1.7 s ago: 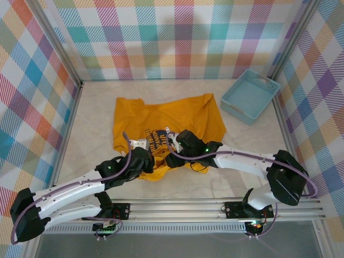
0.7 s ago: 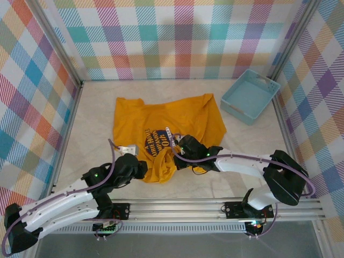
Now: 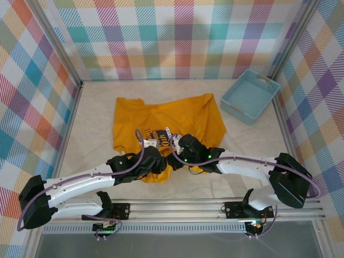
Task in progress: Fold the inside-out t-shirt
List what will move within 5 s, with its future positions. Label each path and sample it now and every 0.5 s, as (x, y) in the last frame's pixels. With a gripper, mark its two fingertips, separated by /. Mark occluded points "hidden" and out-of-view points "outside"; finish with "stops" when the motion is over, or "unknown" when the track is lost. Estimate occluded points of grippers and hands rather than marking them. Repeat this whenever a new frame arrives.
robot's left gripper: (156, 159)/(164, 160) (158, 157)/(161, 158) (157, 155)/(157, 155) (147, 170)/(147, 170) (150, 170)/(150, 170) (151, 170)/(152, 170) (144, 168)/(144, 168) (145, 161)/(145, 161) (155, 166)/(155, 166) (155, 166)/(155, 166) (149, 163)/(149, 163)
robot's right gripper: (167, 159)/(167, 159) (166, 163)/(167, 163) (171, 160)/(171, 160) (170, 162)/(176, 160) (161, 163)/(165, 160) (165, 162)/(167, 161) (173, 152)/(174, 152) (186, 155)/(187, 155) (171, 156)/(178, 153) (173, 166)/(181, 160) (182, 156)/(182, 155)

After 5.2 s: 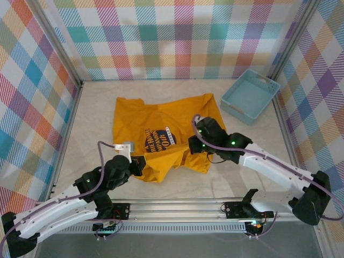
orange t-shirt: (168, 135) (168, 134) (167, 134) (163, 133) (157, 130) (158, 129) (156, 122) (157, 121) (162, 126) (163, 130) (163, 131)
robot's left gripper: (144, 156)/(144, 156) (132, 152)/(133, 152) (121, 148)/(121, 148) (93, 129)/(93, 129) (99, 111)/(100, 111) (110, 108)/(110, 108) (104, 73)/(104, 73) (151, 72)/(151, 72) (201, 124)/(201, 124) (168, 149)/(179, 155) (141, 163)/(156, 162)
robot's right gripper: (190, 142)/(191, 141) (178, 143)/(186, 141) (182, 161)/(196, 157) (213, 152)/(222, 151) (215, 142)/(228, 142) (184, 160)/(196, 154) (192, 172)/(195, 170) (185, 154)/(199, 149) (213, 126)/(228, 128) (201, 138)/(216, 138) (188, 163)/(200, 158)

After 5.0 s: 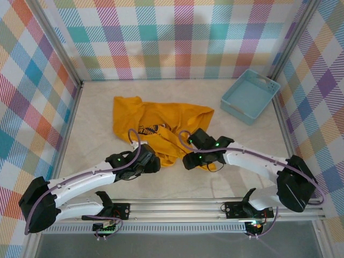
orange t-shirt: (163, 131) (163, 131) (166, 123) (168, 113) (171, 130) (169, 137) (170, 135) (174, 126) (176, 125) (175, 131) (175, 131)
robot's left gripper: (141, 163)/(156, 162) (154, 160)/(163, 159) (133, 128)/(133, 128) (90, 68)/(90, 68) (123, 167)/(129, 164) (128, 167)/(142, 163) (129, 176)/(133, 175) (117, 143)/(117, 143) (124, 119)/(124, 119) (118, 144)/(129, 138) (128, 169)/(138, 162)
robot's right gripper: (187, 163)/(200, 158) (191, 161)/(191, 161) (208, 106)/(208, 106) (228, 67)/(228, 68) (227, 147)/(227, 148) (228, 137)/(228, 138) (233, 138)/(233, 139) (240, 130)/(240, 130) (241, 123)/(241, 124) (239, 128)/(239, 128) (238, 128)/(238, 128)

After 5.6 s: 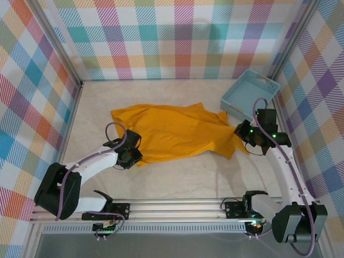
orange t-shirt: (175, 132) (175, 127) (171, 128) (170, 128) (170, 128) (164, 124) (162, 125) (166, 130) stops
robot's left gripper: (133, 161)/(137, 158) (118, 141)/(118, 141) (116, 142)/(116, 142) (118, 132)/(118, 132) (119, 127)/(119, 127) (112, 115)/(112, 115) (107, 117)/(107, 116) (110, 118)/(110, 118) (113, 119)/(113, 119) stops
robot's right gripper: (237, 130)/(237, 130) (235, 127)/(236, 127) (225, 139)/(226, 140) (221, 142)/(228, 145) (219, 153)/(224, 155) (222, 136)/(222, 136) (217, 125)/(218, 125) (214, 126)/(218, 128) (215, 130)/(223, 132) (212, 134)/(223, 135) (218, 135)/(225, 134)

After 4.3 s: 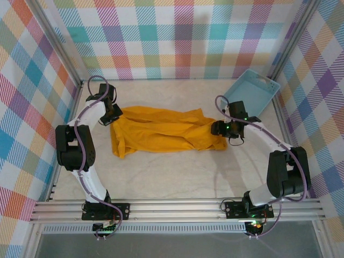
orange t-shirt: (166, 130) (166, 130) (166, 130) (169, 127) (185, 115) (176, 99) (167, 83) (159, 57) (166, 94) (172, 123) (174, 129)
robot's left gripper: (114, 119)/(114, 119) (114, 119)/(114, 119) (114, 119)/(114, 119) (107, 105)/(107, 105) (96, 95)/(96, 95) (91, 62)/(91, 62) (91, 36)/(92, 36) (68, 7)/(69, 6) (116, 111)/(117, 111) (120, 165)/(120, 165) (114, 168)/(114, 168)
robot's right gripper: (213, 131)/(223, 132) (215, 136)/(226, 135) (222, 135)/(222, 134) (237, 108)/(237, 108) (270, 89)/(270, 89) (262, 56)/(263, 56) (240, 15)/(241, 16) (248, 1)/(249, 1) (225, 101)/(225, 101) (233, 157)/(233, 157) (247, 165)/(247, 165)

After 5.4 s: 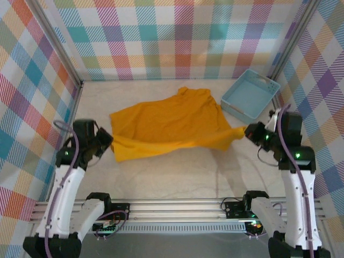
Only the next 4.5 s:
orange t-shirt: (176, 123) (172, 121) (181, 139) (177, 102) (176, 63) (172, 88) (176, 122) (177, 131) (176, 132) (175, 128)
robot's left gripper: (110, 138)/(110, 138) (95, 111)/(95, 111) (100, 121)/(100, 121) (108, 75)/(108, 75) (76, 12)/(76, 12) (104, 89)/(104, 89) (119, 153)/(119, 153) (113, 166)/(113, 166) (116, 160)/(116, 160) (110, 146)/(110, 146)
robot's right gripper: (247, 129)/(247, 129) (263, 104)/(264, 104) (259, 109)/(259, 109) (237, 62)/(237, 63) (258, 3)/(258, 3) (233, 87)/(233, 87) (234, 151)/(234, 151) (247, 171)/(247, 171) (243, 156)/(243, 156) (235, 122)/(235, 122)

